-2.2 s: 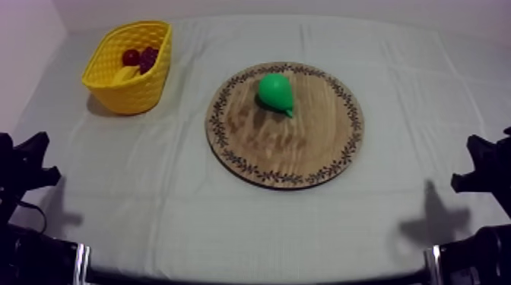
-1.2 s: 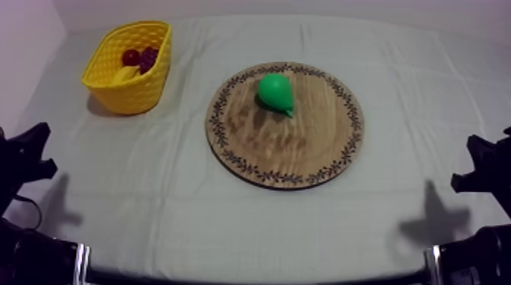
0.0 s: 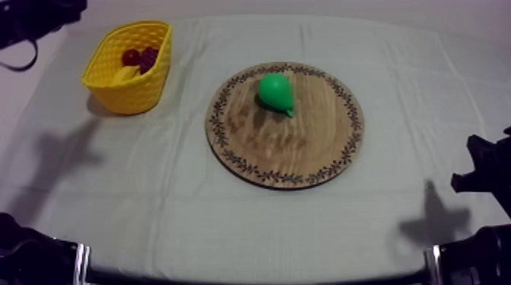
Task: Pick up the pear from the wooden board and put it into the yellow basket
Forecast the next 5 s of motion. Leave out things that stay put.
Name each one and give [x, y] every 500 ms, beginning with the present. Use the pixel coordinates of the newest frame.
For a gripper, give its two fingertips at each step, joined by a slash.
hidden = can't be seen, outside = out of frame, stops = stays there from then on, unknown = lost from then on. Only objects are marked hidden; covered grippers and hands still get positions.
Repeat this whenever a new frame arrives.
robot's left gripper: [84, 7]/[84, 7] outside outside outside outside [229, 9]/[265, 7] [216, 26]/[274, 25] [225, 57]/[280, 57] [241, 77]/[293, 77] [249, 90]/[297, 91] [256, 94]/[293, 95]

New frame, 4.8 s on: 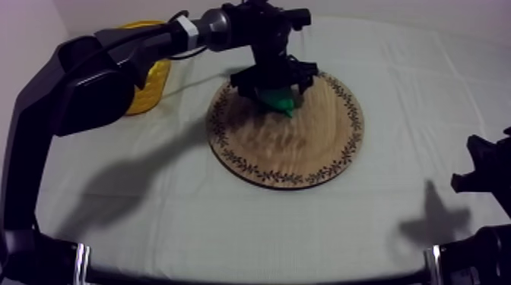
green toy pear: [275, 93] [276, 95] [266, 47] [171, 14] [110, 7] [94, 12] [106, 32] [125, 65] [132, 75] [135, 79] [138, 82]
robot's left gripper: [251, 93]/[298, 94] [257, 93]/[290, 95] [246, 51]/[282, 51] [158, 18]/[195, 17] [77, 9]/[110, 9] [85, 11]/[116, 10] [98, 37]/[128, 37] [100, 34]/[138, 32] [92, 34]/[137, 32] [87, 15]/[98, 14] [54, 20]/[54, 20]

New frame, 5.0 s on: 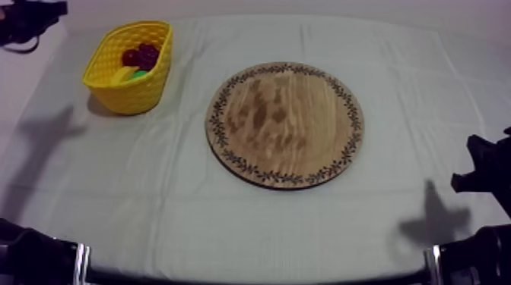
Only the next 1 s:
robot's left gripper: [54, 20]/[54, 20] [32, 86]/[32, 86] [42, 129]/[42, 129]

